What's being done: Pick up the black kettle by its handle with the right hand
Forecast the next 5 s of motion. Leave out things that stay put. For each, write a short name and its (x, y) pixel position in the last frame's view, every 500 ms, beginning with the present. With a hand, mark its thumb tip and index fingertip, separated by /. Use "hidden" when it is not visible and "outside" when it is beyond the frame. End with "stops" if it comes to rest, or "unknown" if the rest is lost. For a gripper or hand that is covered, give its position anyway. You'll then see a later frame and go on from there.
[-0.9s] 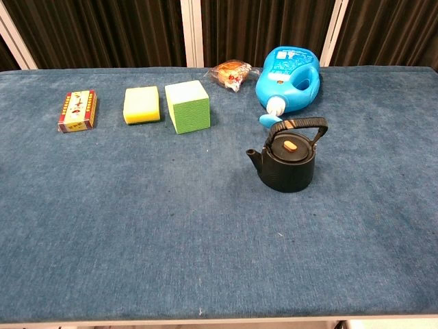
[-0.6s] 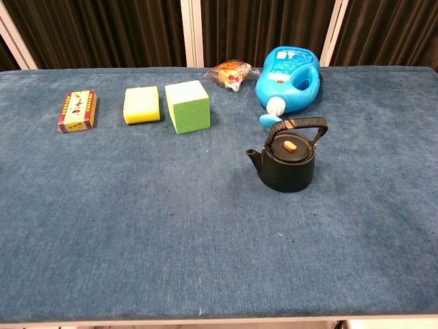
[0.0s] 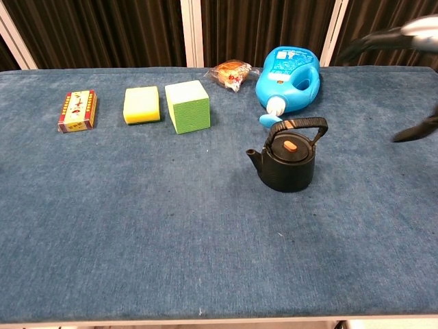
black kettle: (288, 158) (288, 158) (288, 158) (289, 158) (298, 164) (303, 167) (308, 160) (311, 136) (314, 127) (312, 127) (308, 128)
right robot hand: (393, 140)/(341, 60) (334, 158)/(302, 119) (315, 170)/(295, 139) (310, 178)/(300, 151) (307, 188)/(314, 160) (309, 180)/(331, 142) (303, 165)/(333, 126) (286, 127)/(335, 98) (287, 98)/(336, 84) (286, 91)/(332, 84) (278, 99)/(324, 89)

